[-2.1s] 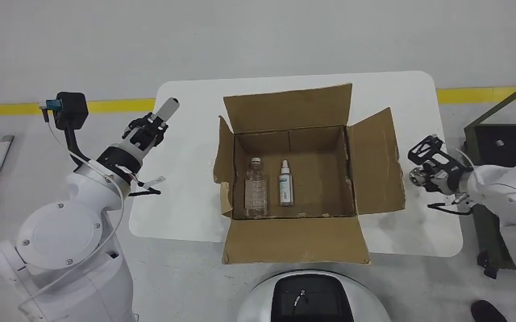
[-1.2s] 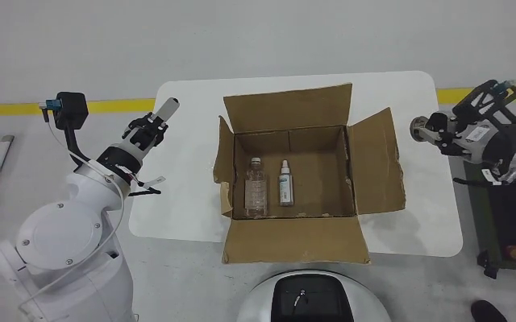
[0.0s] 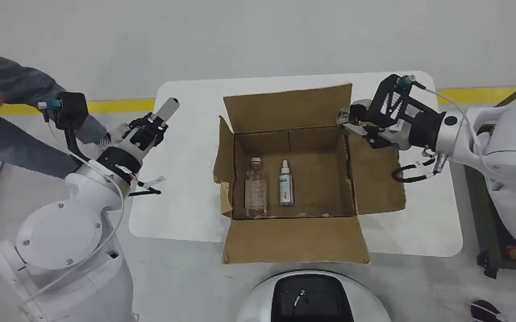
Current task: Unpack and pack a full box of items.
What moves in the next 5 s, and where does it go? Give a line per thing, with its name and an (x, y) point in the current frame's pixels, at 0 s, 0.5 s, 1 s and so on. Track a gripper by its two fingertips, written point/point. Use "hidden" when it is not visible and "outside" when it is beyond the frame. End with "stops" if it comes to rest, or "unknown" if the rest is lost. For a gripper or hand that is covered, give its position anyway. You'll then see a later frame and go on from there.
round metal flange: (346, 121) (308, 131) (286, 151) (288, 163) (296, 172) (304, 185) stops
robot's right gripper: (345, 124)/(350, 114) (305, 134)/(309, 124) (285, 154)/(288, 145) (289, 166)/(292, 159) (293, 171)/(296, 163) (303, 188)/(307, 182) (300, 190)/(309, 176) (292, 149)/(296, 143) (392, 96)/(393, 96) (367, 140)/(367, 140) (317, 162)/(317, 161)

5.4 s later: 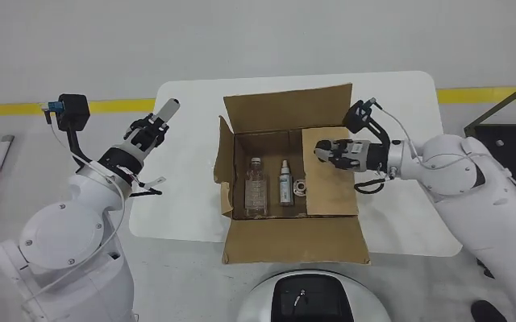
brown cardboard box: (294, 175) (294, 175) (294, 175) (294, 179) (294, 180) (294, 182) (294, 184) stops
robot's left gripper: (148, 130)/(179, 101) (182, 152)/(195, 151) (212, 167)/(212, 167) (247, 171)/(247, 172) (256, 183)/(257, 184) (255, 187)/(256, 187) (256, 193)/(256, 193) (243, 179)/(257, 188) (182, 164)/(226, 178) (182, 164)/(227, 178) (160, 179)/(205, 210)
robot's right gripper: (314, 152)/(314, 152) (366, 109)/(366, 109) (353, 99)/(353, 99) (335, 95)/(335, 95) (328, 111)/(328, 111) (336, 98)/(336, 98) (337, 94)/(337, 93) (319, 122)/(319, 122) (306, 142)/(306, 142) (299, 148)/(299, 148) (300, 149)/(300, 148)

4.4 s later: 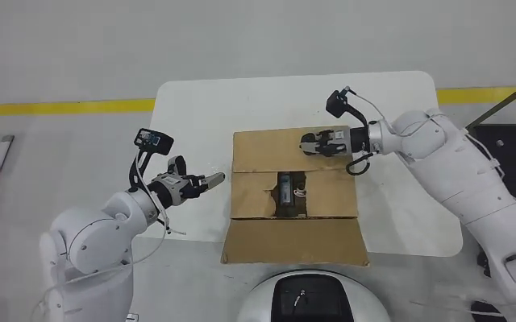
robot's left gripper: (182, 164)/(226, 178) (170, 175)/(215, 205) (161, 208)/(199, 242) (186, 217)/(219, 258) (197, 201)/(234, 243) (207, 178)/(250, 215) (208, 170)/(252, 197) (205, 168)/(249, 193) (202, 169)/(246, 193) (168, 171)/(215, 189) (187, 175)/(228, 197)
robot's right gripper: (300, 147)/(300, 147) (299, 148)/(299, 148) (299, 152)/(299, 152) (298, 154)/(298, 154) (295, 155)/(295, 155) (300, 139)/(301, 138) (296, 156)/(296, 156) (285, 167)/(285, 167) (282, 173)/(282, 173) stops

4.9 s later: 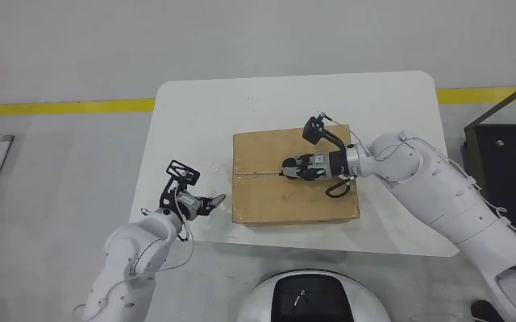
clear packing tape strip: (219, 171) (219, 171) (221, 170) (222, 169) (224, 169) (228, 167) (241, 165) (259, 165) (267, 165) (272, 164) (272, 164)
robot's left gripper: (184, 177)/(226, 199) (204, 172)/(242, 197) (213, 166)/(229, 175) (206, 161)/(230, 172) (186, 154)/(233, 169) (191, 142)/(240, 158) (208, 134)/(259, 156) (235, 134)/(285, 164) (269, 142)/(317, 180) (208, 139)/(262, 158) (157, 162)/(209, 168)
robot's right gripper: (282, 171)/(282, 171) (283, 171)/(283, 171) (281, 172)/(281, 171) (281, 173)/(281, 172) (282, 171)/(282, 171) (280, 173)/(280, 173) (289, 163)/(289, 163) (339, 149)/(339, 149) (369, 159)/(369, 159) (344, 158)/(344, 158) (279, 154)/(279, 154)

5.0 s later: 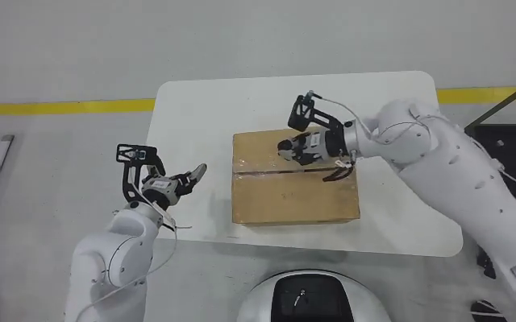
brown cardboard box: (294, 176) (294, 176) (294, 176) (294, 176) (294, 176) (294, 176) (294, 176) (294, 176) (294, 176) (304, 176) (311, 179)
clear packing tape strip: (272, 164) (272, 167) (275, 168) (275, 168) (275, 168) (275, 169) (275, 170) (276, 171) (277, 173) (285, 173) (293, 174)
robot's left gripper: (157, 162)/(209, 168) (157, 162)/(209, 168) (157, 162)/(209, 168) (157, 162)/(209, 168) (157, 162)/(209, 168) (129, 172)/(180, 167) (124, 174)/(175, 168) stops
robot's right gripper: (279, 154)/(279, 154) (268, 156)/(268, 156) (287, 156)/(287, 155) (335, 149)/(335, 149) (357, 142)/(357, 141) (273, 161)/(273, 160) (237, 173)/(237, 172) (253, 175)/(253, 174) (282, 179)/(283, 179) (327, 175)/(327, 175) (347, 169)/(347, 169)

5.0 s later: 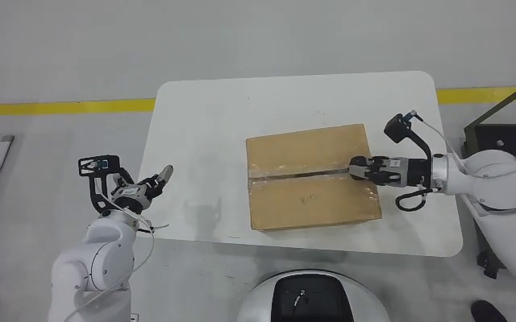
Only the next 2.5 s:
brown cardboard box: (311, 179) (305, 180) (298, 181) (290, 181) (285, 182) (285, 182)
clear packing tape strip: (293, 174) (287, 174) (281, 175) (273, 175) (268, 175) (268, 175)
robot's left gripper: (124, 174)/(175, 168) (124, 174)/(175, 168) (124, 174)/(175, 168) (132, 172)/(182, 168) (137, 169)/(186, 170) (137, 169)/(186, 170)
robot's right gripper: (347, 169)/(347, 169) (376, 148)/(376, 147) (344, 181)/(344, 181) (416, 131)/(417, 131) (395, 147)/(424, 134) (382, 159)/(448, 132)

